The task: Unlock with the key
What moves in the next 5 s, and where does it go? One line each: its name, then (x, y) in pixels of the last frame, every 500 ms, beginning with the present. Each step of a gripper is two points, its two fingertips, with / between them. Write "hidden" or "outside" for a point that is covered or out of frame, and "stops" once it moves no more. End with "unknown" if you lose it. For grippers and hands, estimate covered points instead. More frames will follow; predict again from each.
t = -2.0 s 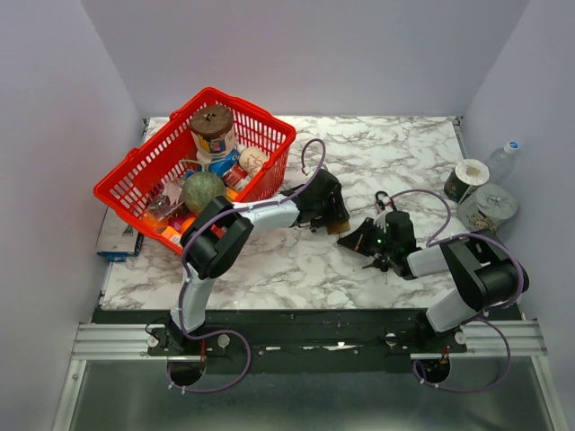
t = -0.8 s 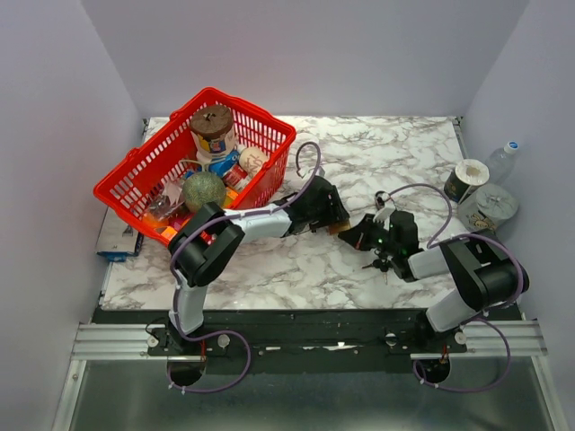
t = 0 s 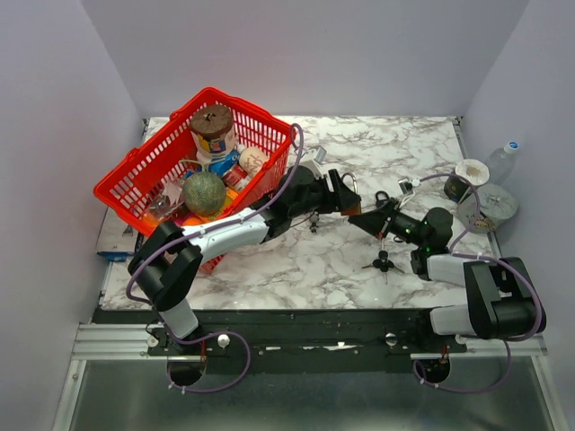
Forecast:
large brass padlock: (350, 199) (353, 202) (334, 233) (334, 240) (332, 243) (326, 247) (327, 254) (325, 252) (335, 250) (345, 248) (355, 245)
small silver key: hidden hidden (328, 253) (325, 255) (318, 258) (311, 260) (309, 265) (309, 263) (321, 262) (332, 261) (344, 260)
robot's left gripper: (345, 200)/(360, 199) (346, 202)/(362, 201) (326, 230)/(344, 229) (329, 237)/(345, 243) (325, 235)/(340, 244) (321, 237)/(336, 246) (322, 245)/(336, 255) (320, 242)/(335, 254) (320, 238)/(335, 251) (327, 234)/(342, 248) (321, 228)/(342, 247)
robot's right gripper: (350, 217)/(350, 217) (351, 222)/(353, 220) (361, 225)/(373, 220) (359, 218)/(370, 215) (348, 227)/(358, 223) (339, 228)/(350, 227) (334, 228)/(343, 228) (331, 232)/(337, 231) (335, 229)/(335, 229) (344, 225)/(344, 225) (360, 228)/(360, 228)

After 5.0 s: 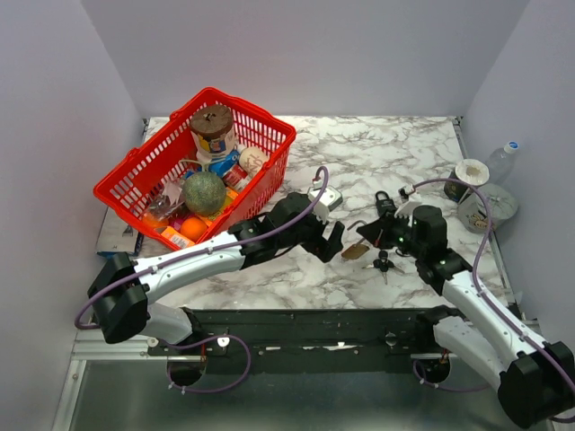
large brass padlock: (355, 245) (351, 232) (347, 221) (343, 211) (342, 207) stops
robot's right gripper: (360, 228)/(360, 228) (353, 218)/(353, 218) (340, 195)/(340, 195) (337, 192)/(337, 192) (335, 188)/(342, 189) (350, 183)/(364, 183) (373, 245)/(387, 246) (378, 253)/(391, 256) (378, 257)/(388, 259) (381, 251)/(381, 252) (374, 249)/(384, 251)

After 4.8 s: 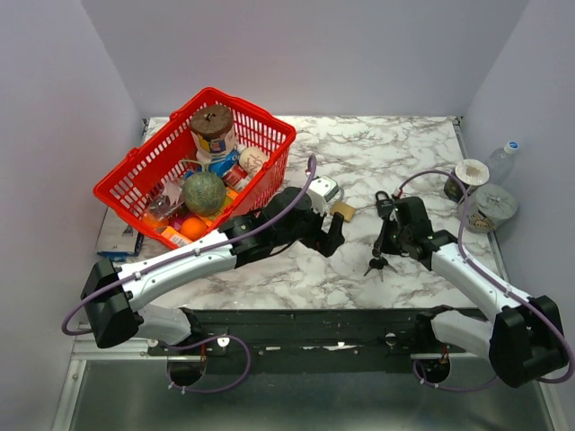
bunch of black-headed keys: (378, 262) (377, 262) (372, 260) (365, 260) (364, 260) (364, 260) (362, 259) (354, 249) (344, 238) (343, 243) (345, 247)
robot's left gripper: (320, 223)/(344, 239) (319, 227)/(343, 243) (319, 228)/(343, 244) (320, 229)/(344, 245) (322, 231)/(345, 247) (322, 231)/(345, 247) (322, 231)/(345, 247) (323, 232)/(346, 248) (328, 228)/(347, 251) (332, 233)/(344, 260) (340, 242)/(347, 265)
robot's right gripper: (376, 245)/(376, 245) (370, 257)/(386, 259) (373, 256)/(382, 257) (370, 254)/(370, 254) (368, 250)/(368, 250) (364, 252)/(371, 253) (364, 255)/(368, 256) (361, 248)/(361, 248) (346, 229)/(346, 229) (346, 236)/(346, 236) (347, 238)/(347, 238)

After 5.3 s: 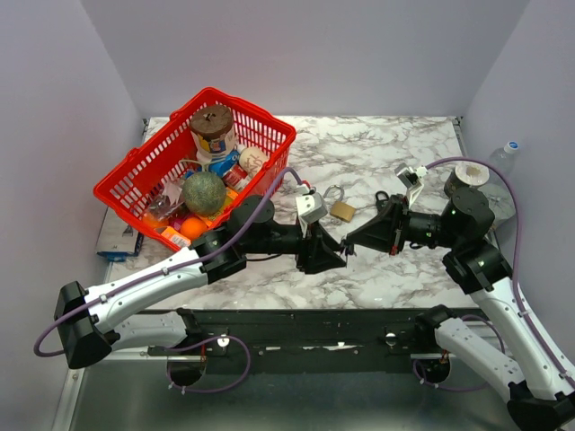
bunch of black-headed keys: (347, 248) (350, 251) (347, 257) (349, 267) (349, 268) (346, 269) (346, 262) (348, 245) (350, 227) (348, 223) (345, 229)
robot's left gripper: (343, 250)/(347, 263) (342, 257)/(342, 257) (344, 265)/(344, 265) (343, 272)/(343, 272) (343, 274)/(343, 274) (340, 277)/(340, 277) (334, 243)/(343, 271) (313, 199)/(335, 213) (322, 202)/(339, 202) (341, 204)/(347, 204) (347, 203)/(347, 203)
robot's right gripper: (347, 237)/(347, 237) (347, 237)/(347, 237) (347, 246)/(352, 236) (348, 252)/(350, 247) (345, 261)/(347, 255) (342, 263)/(342, 263) (337, 252)/(337, 252) (342, 222)/(342, 222) (357, 207)/(357, 207) (362, 206)/(362, 206) (358, 209)/(358, 209)

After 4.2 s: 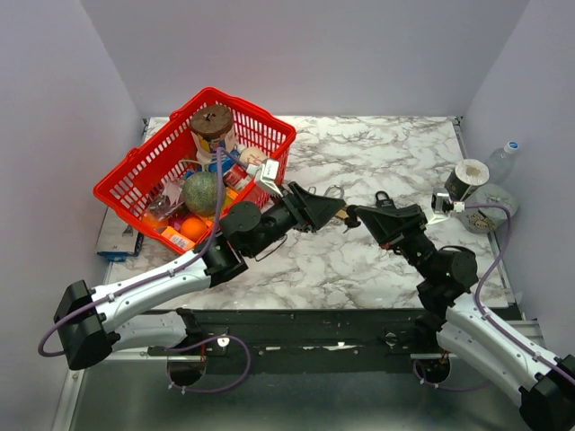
bunch of black-headed keys: (350, 220) (347, 225) (344, 231) (339, 243) (332, 273) (334, 279) (336, 280) (335, 277) (364, 232) (394, 199) (409, 192)
robot's left gripper: (331, 201)/(344, 201) (343, 204)/(347, 204) (348, 204)/(348, 204) (340, 231)/(340, 231) (335, 261)/(335, 261) (338, 264)/(338, 264) (341, 265)/(341, 265) (344, 262)/(344, 262) (339, 217)/(363, 229) (354, 213)/(382, 216) (362, 214)/(388, 215)
robot's right gripper: (357, 206)/(357, 206) (361, 207)/(361, 207) (358, 211)/(358, 211) (352, 229)/(361, 217) (343, 269)/(345, 258) (340, 273)/(341, 265) (339, 273)/(339, 267) (339, 273)/(339, 273) (358, 224)/(358, 224) (402, 188)/(402, 188) (410, 191)/(410, 191)

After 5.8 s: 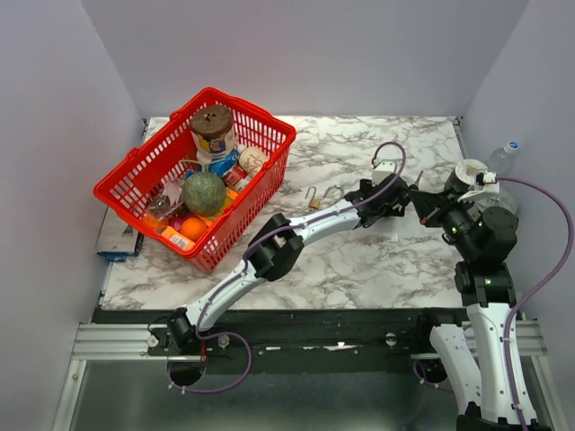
bunch of black-headed keys: (411, 191) (410, 193) (409, 194) (410, 194) (410, 194) (410, 195) (423, 195) (418, 205) (387, 227) (338, 251) (326, 233)
black padlock: hidden hidden hidden hidden hidden hidden (378, 203) (355, 184) (343, 192) (325, 185) (322, 186)
robot's left gripper: (373, 204)/(397, 205) (370, 209)/(383, 211) (352, 220)/(375, 227) (352, 222)/(376, 233) (356, 218)/(376, 229) (360, 220)/(374, 228) (359, 229)/(374, 236) (353, 192)/(369, 192) (340, 201)/(354, 198) (319, 192)/(335, 189) (316, 194)/(332, 190)
robot's right gripper: (412, 191)/(412, 191) (413, 191)/(413, 191) (412, 191)/(412, 191) (412, 191)/(412, 191) (412, 191)/(412, 191) (413, 191)/(413, 191) (441, 187)/(441, 187) (424, 199)/(424, 199) (389, 224)/(389, 224) (342, 247)/(342, 247) (328, 230)/(328, 230)

